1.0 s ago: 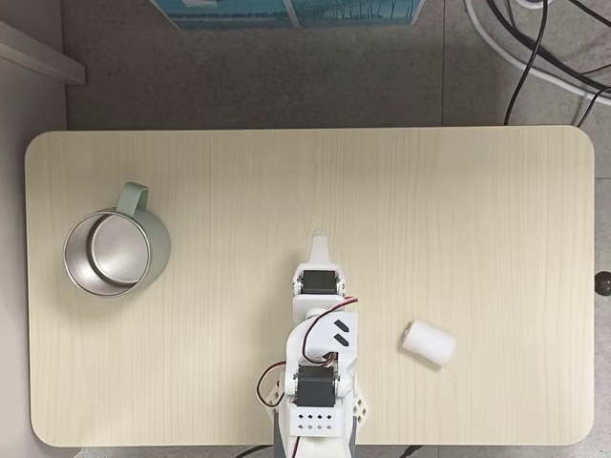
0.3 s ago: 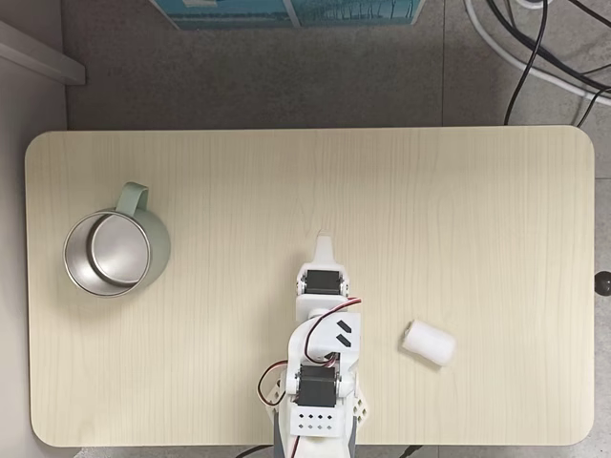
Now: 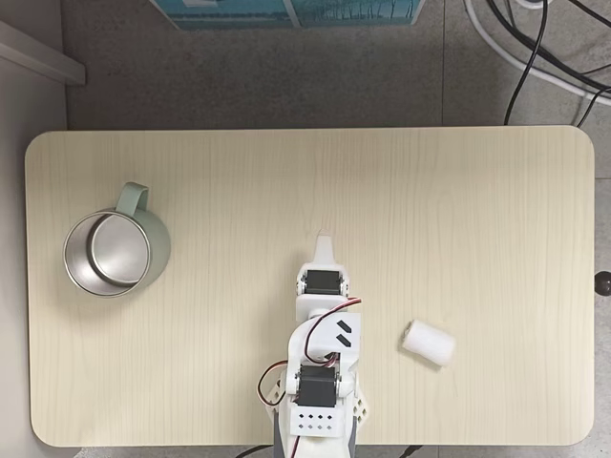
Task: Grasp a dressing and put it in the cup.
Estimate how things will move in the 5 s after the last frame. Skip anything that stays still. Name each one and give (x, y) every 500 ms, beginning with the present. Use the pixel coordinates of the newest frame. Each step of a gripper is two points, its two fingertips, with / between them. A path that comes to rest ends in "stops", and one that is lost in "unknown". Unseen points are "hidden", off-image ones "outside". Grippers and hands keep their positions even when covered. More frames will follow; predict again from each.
white gauze roll: (429, 343) (429, 343) hidden (429, 343) (429, 343) (428, 345) (424, 357) (410, 328) (393, 288) (308, 270) (206, 257)
white robot gripper: (324, 230)/(324, 236) (348, 250)/(347, 255) (461, 282)/(456, 288) (466, 303)/(447, 341) (435, 316)/(422, 362) (429, 324)/(416, 367) (426, 343)/(415, 370) (412, 315)/(404, 336) (396, 275)/(390, 294) (309, 259)/(310, 276) (205, 249)/(214, 264)

